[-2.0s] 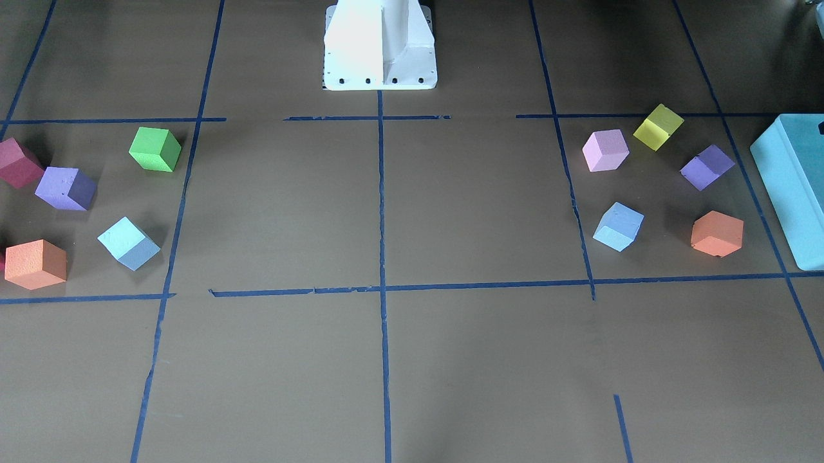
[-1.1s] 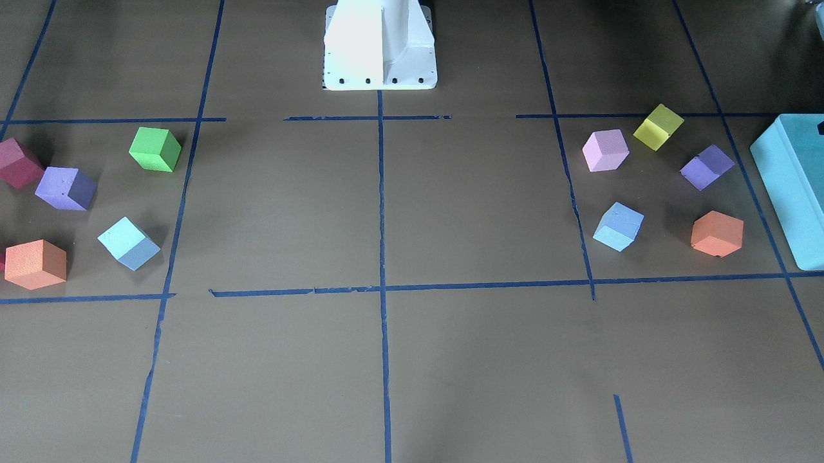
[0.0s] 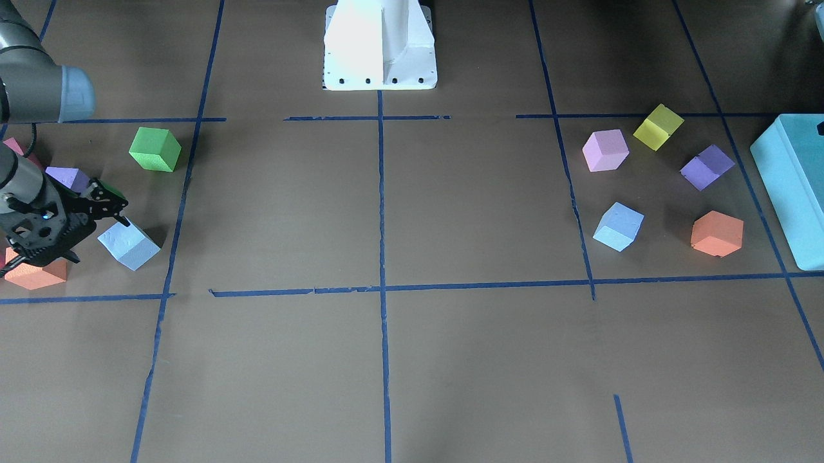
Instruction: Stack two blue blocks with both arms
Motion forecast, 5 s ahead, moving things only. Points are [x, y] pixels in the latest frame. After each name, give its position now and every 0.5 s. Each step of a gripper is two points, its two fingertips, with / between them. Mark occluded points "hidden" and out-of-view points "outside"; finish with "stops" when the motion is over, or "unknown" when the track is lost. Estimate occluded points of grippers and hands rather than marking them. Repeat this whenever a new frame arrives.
light blue block: [129, 243] [129, 243] [131, 244] [134, 244] [210, 243] [291, 242] [372, 241] [384, 240] stops
robot's left gripper: outside/[822, 132] outside/[822, 132] outside/[822, 132] outside/[822, 132] outside/[822, 132] outside/[822, 132] outside/[822, 132] outside/[822, 132] outside/[823, 133] outside/[823, 136] outside
robot's right gripper: [126, 225]/[79, 258] [137, 228]/[94, 259] [144, 226]/[103, 256] [146, 232]/[120, 250] [204, 236]/[178, 246] [326, 232]/[299, 234] [393, 237]/[367, 235] [410, 234]/[370, 232] [401, 230]/[351, 230] [254, 231]/[197, 241] [20, 211]/outside

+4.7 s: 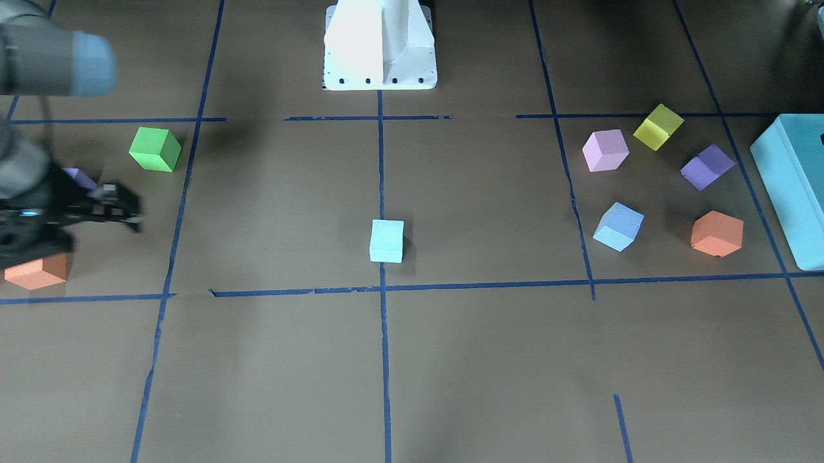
light blue block: [618, 226] [618, 226] [618, 226] [618, 226] [618, 226] [618, 226] [604, 230] [584, 234] [524, 238] [428, 240] [413, 234]
robot's left gripper: outside outside outside/[776, 165] [708, 210]/[664, 189] [644, 223]/[603, 204] [636, 230]/[596, 212] [627, 233]/[593, 218] [607, 234]/[584, 223] [542, 239]/[516, 231] [436, 239]/[408, 235] [402, 231]/[375, 227]
robot's right gripper: [139, 229]/[78, 247] outside outside stops

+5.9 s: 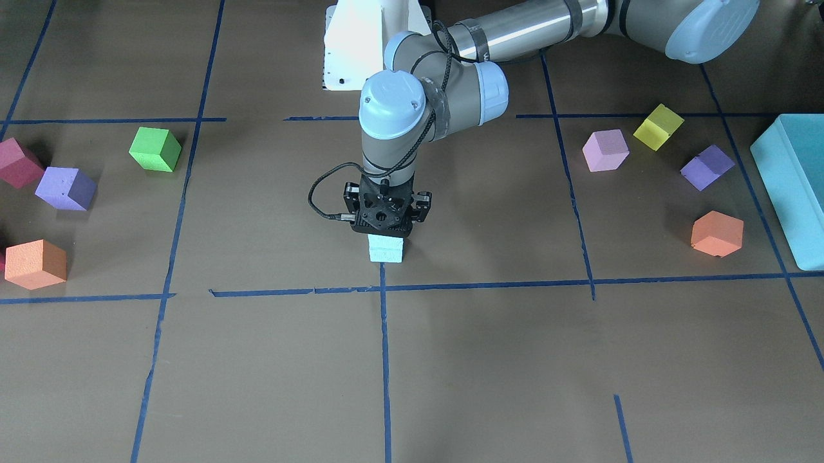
robot's left gripper: [403, 226]/[369, 222] [409, 222]/[361, 215] [470, 217]/[419, 207] [661, 223]/[610, 202] outside/[807, 180] outside outside stops

